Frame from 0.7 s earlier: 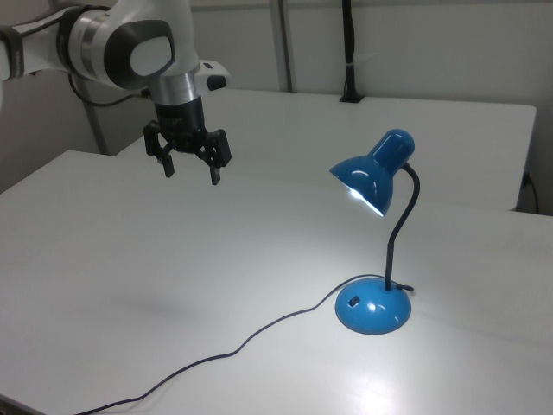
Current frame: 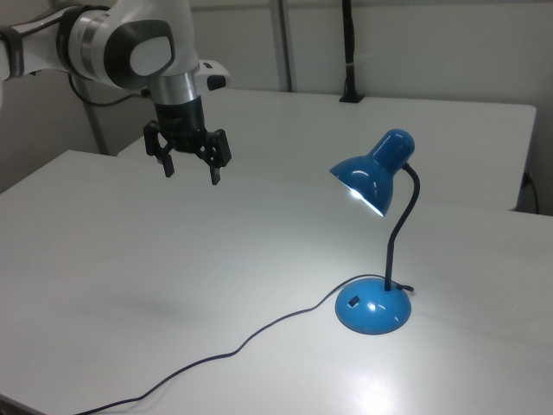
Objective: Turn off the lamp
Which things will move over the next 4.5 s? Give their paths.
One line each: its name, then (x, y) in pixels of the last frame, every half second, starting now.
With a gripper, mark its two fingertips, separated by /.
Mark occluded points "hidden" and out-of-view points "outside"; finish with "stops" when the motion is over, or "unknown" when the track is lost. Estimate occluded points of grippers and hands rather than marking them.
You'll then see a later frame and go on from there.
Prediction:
gripper: (215, 183)/(173, 177) (220, 184)/(178, 177) (253, 193)/(209, 188) (309, 238)/(276, 229) (324, 268)/(324, 268) (345, 290)/(345, 290) (350, 299)/(350, 299) (350, 304)/(349, 303) (350, 305)/(349, 305) (341, 309)/(340, 309)

